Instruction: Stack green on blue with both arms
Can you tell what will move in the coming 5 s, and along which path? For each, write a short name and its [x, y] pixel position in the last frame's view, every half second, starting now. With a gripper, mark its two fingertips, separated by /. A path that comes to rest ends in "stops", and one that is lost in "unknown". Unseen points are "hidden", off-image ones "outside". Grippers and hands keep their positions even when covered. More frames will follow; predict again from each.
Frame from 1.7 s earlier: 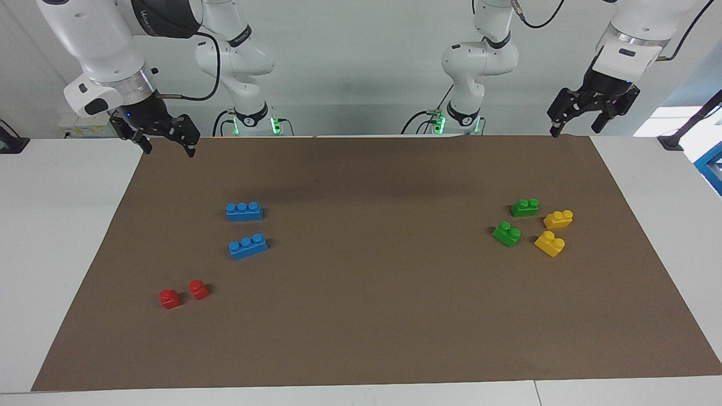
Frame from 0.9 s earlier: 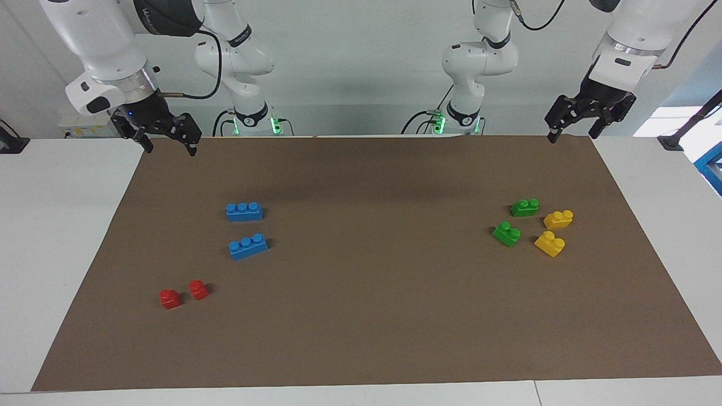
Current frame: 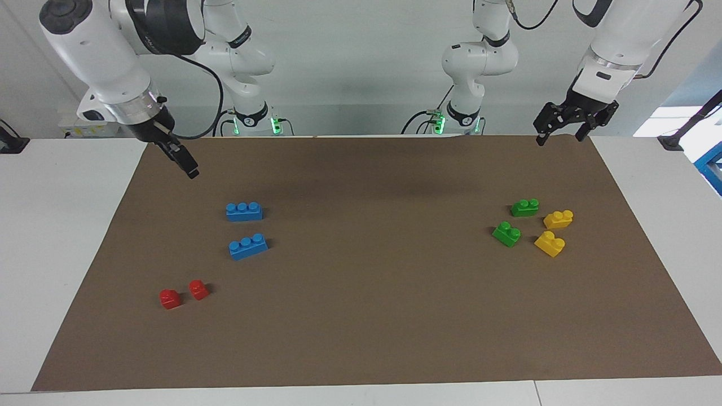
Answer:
long blue brick: [248, 246] [248, 246] [248, 246] [248, 246] [248, 246] [249, 246] [249, 247] [258, 246] [291, 240] [333, 232] [359, 230]
robot's left gripper: [538, 145]/[572, 139] [524, 159]/[548, 145] [516, 185]/[537, 170] [512, 216]/[527, 199] [511, 232]/[523, 213] [510, 243]/[520, 224] [507, 248]/[517, 229] [509, 250]/[518, 232] [509, 250]/[517, 234] [512, 247]/[515, 239] [517, 242]/[521, 234]
robot's right gripper: [188, 166]/[200, 189] [198, 196]/[206, 222] [212, 224]/[220, 250] [226, 233]/[233, 258] [232, 235]/[237, 259] [237, 239]/[243, 258] [241, 244]/[244, 253] [245, 244]/[248, 253] [285, 235]/[287, 246] [334, 224]/[336, 234] [353, 224]/[354, 234]

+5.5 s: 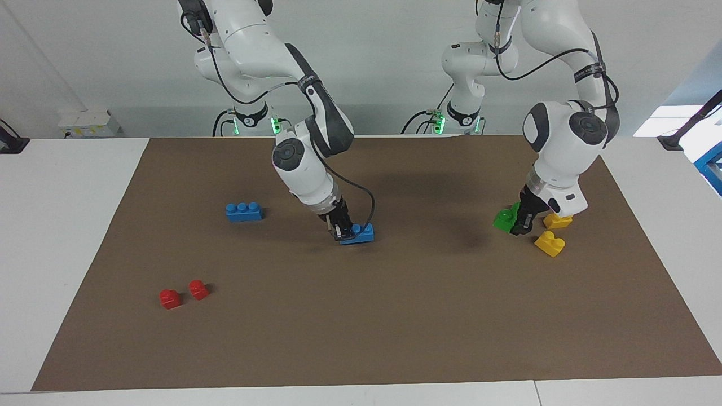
green brick: [507, 220] [435, 205] [403, 198] [384, 199] [372, 207] [366, 214] [361, 220] [362, 221] [364, 223] [365, 227] [365, 229]
robot's left gripper: [500, 226]/[500, 216] [447, 214]/[444, 204] [414, 204]/[409, 195] [395, 205]/[390, 196] [379, 217]/[376, 208] [371, 225]/[369, 216] [371, 226]/[369, 217] [372, 228]/[370, 220] [375, 233]/[373, 224] [374, 236]/[373, 227] [376, 242]/[374, 218]

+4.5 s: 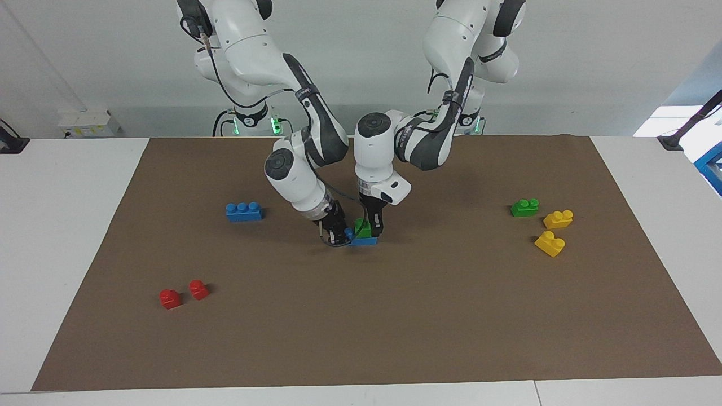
robot's left gripper: [374, 236]/[373, 227] [377, 242]/[375, 218] [416, 254]/[414, 229] [463, 263]/[466, 236] [512, 247]/[526, 223] [535, 217]/[560, 202] [546, 181]/[579, 173] [546, 163]/[582, 158] [545, 150]/[581, 148] [543, 146]/[579, 144] [544, 139]/[580, 136]
robot's right gripper: [348, 234]/[348, 243] [347, 235]/[347, 245] [346, 227]/[345, 250] [338, 227]/[337, 254] [300, 223]/[302, 251] [241, 198]/[266, 213] [185, 161]/[223, 163] [174, 147]/[214, 150] [161, 146]/[202, 151] stops

